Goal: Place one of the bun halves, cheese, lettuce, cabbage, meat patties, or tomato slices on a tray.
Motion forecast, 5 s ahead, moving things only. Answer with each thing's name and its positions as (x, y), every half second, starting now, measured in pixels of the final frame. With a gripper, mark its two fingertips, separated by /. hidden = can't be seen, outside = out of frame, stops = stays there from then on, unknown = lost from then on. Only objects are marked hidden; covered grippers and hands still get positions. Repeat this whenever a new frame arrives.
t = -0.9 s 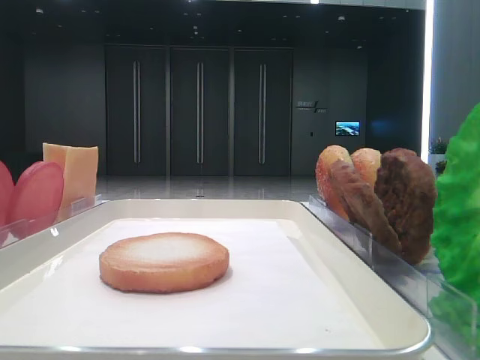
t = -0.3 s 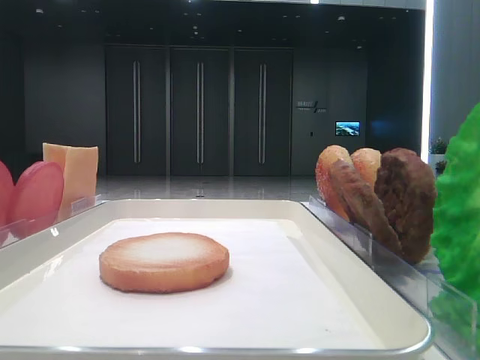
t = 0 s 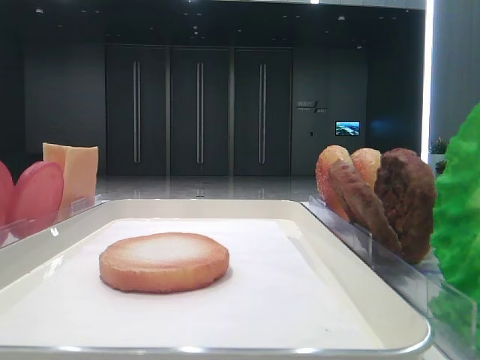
green lettuce leaf: (471, 206) (471, 206) (471, 206) (471, 206) (471, 206) (429, 137) (270, 35) (156, 84) (116, 158) (108, 178) (94, 172)
robot's right gripper: outside outside outside outside outside outside outside (148, 12)/(150, 14) (128, 107)/(130, 108) (115, 124)/(118, 125) (111, 118)/(113, 120)

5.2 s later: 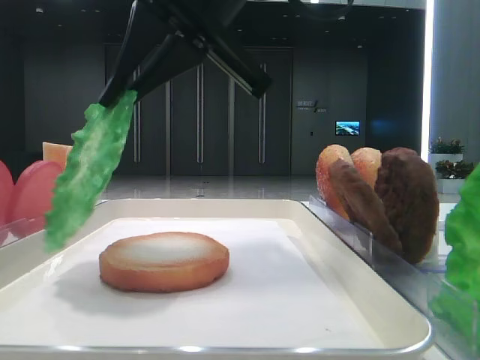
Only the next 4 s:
green lettuce leaf: (89, 167) (90, 167) (107, 193) (133, 204) (163, 245) stops
robot's right gripper: (103, 108)/(106, 110) (103, 106)/(106, 107) (113, 131)/(116, 132) (148, 143)/(150, 144) (228, 152)/(263, 159) (342, 89)/(378, 87) outside outside outside

